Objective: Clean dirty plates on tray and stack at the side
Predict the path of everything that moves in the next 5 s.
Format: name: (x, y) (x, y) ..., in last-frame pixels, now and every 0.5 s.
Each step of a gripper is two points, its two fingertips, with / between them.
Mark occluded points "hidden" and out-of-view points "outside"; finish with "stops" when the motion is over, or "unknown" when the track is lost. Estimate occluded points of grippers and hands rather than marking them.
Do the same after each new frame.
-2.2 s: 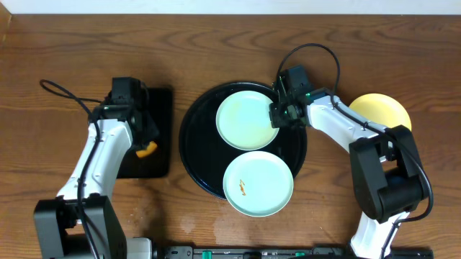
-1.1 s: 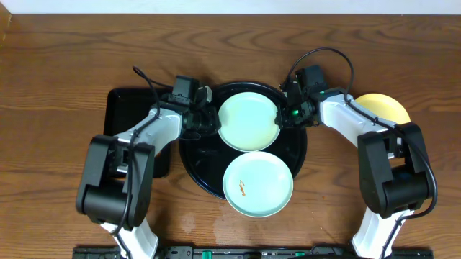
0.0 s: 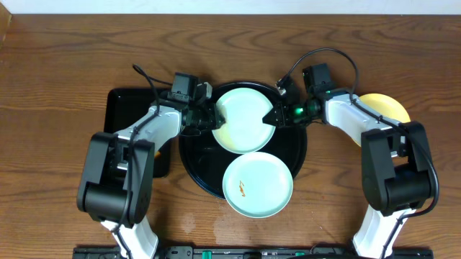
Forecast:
pale green plate: (244, 120) (250, 109) (253, 111) (255, 113) (257, 104) (256, 101) (264, 102) (300, 98) (344, 102) (378, 119) (377, 122)
robot's left gripper: (213, 122)/(225, 120) (184, 116)/(203, 113) (171, 122)/(192, 117) stops
robot's right gripper: (264, 121)/(265, 121) (278, 103)/(279, 103) (278, 103)/(278, 103) (278, 100)/(278, 100) (278, 90)/(278, 90) (272, 89)/(272, 89) (270, 90)/(270, 90) (308, 93)/(308, 93) (391, 108)/(391, 108) (405, 131)/(412, 140) (341, 116)/(357, 121)

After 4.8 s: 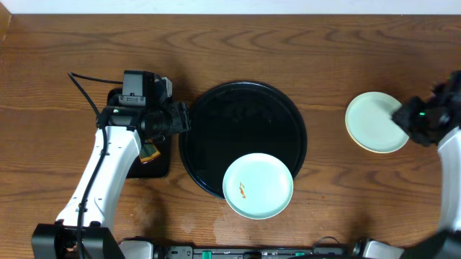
pale green plate: (258, 186) (258, 186) (258, 181) (257, 166) (256, 150) stops
robot's left gripper: (170, 122)/(192, 118) (171, 126)/(192, 122) (171, 126)/(192, 122) (171, 126)/(192, 122) (171, 126)/(192, 122) (171, 127)/(192, 123) (165, 131)/(187, 127) (128, 140)/(149, 132) (147, 144)/(148, 143) (137, 139)/(151, 133) (158, 154)/(160, 154)
robot's right gripper: (390, 113)/(402, 123) (293, 155)/(309, 153) (288, 177)/(288, 177) (281, 127)/(281, 127) (279, 137)/(290, 133) (281, 140)/(288, 138) (278, 138)/(278, 138) stops

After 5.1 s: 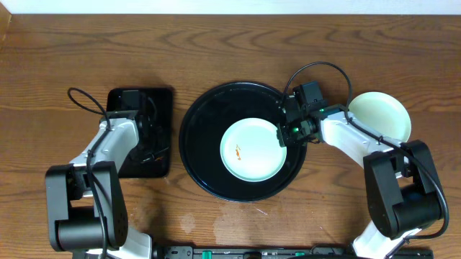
pale green plate: (254, 150) (254, 150) (254, 150) (254, 150) (253, 143) (254, 138) (254, 135) stops
green and orange sponge: (149, 149) (149, 150) (150, 151) (154, 141) (204, 134) (240, 136) (243, 134) hidden hidden (141, 140) (139, 146)
robot's left gripper: (157, 155)/(159, 154) (139, 142)/(155, 136) (144, 146)/(152, 143) (151, 141)/(152, 140) (207, 122)/(208, 122) (249, 134)/(251, 135) (229, 124)/(230, 124) (214, 112)/(216, 112) (152, 110)/(154, 110) (133, 139)/(147, 134) (202, 120)/(205, 119)

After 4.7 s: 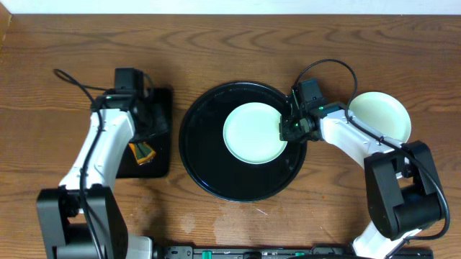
pale green plate: (255, 133) (255, 133) (256, 133) (251, 137) (250, 131) (256, 124) (252, 119) (246, 114) (251, 110) (296, 102) (364, 100)
robot's left gripper: (151, 130)/(168, 125) (220, 125)/(222, 125) (226, 135)/(227, 135) (223, 133)/(224, 133) (222, 133)/(223, 133) (209, 134)/(223, 132) (178, 117)/(197, 113) (172, 119)/(194, 114) (171, 119)/(195, 114) (166, 118)/(190, 113) (136, 122)/(161, 113)
robot's right gripper: (286, 133)/(286, 133) (286, 133)/(286, 133) (285, 133)/(285, 133) (275, 142)/(278, 141) (266, 137)/(268, 137) (273, 133)/(274, 133) (279, 120)/(281, 119) (272, 123)/(275, 121) (274, 122)/(277, 121) (317, 117)/(320, 117) (390, 121)/(391, 122)

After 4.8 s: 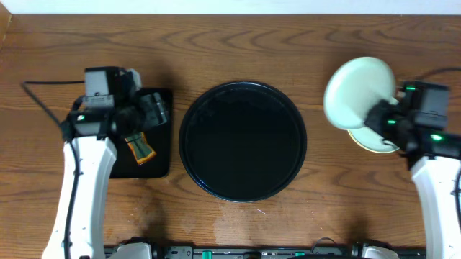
pale green plate: (359, 94) (371, 110) (378, 120) stops
robot's left gripper: (142, 117)/(167, 108) (135, 124)/(160, 115) (135, 123)/(160, 115) (115, 130)/(152, 126) (114, 131)/(152, 127) (114, 131)/(152, 127) (114, 131)/(152, 127) (114, 131)/(152, 127) (114, 131)/(152, 127) (110, 136)/(150, 135) (120, 144)/(155, 142)
robot's right gripper: (374, 114)/(376, 115) (393, 130)/(398, 140) (394, 114)/(410, 132) (324, 137)/(358, 121) (320, 153)/(354, 137) (325, 168)/(364, 150) (316, 162)/(353, 145) stops

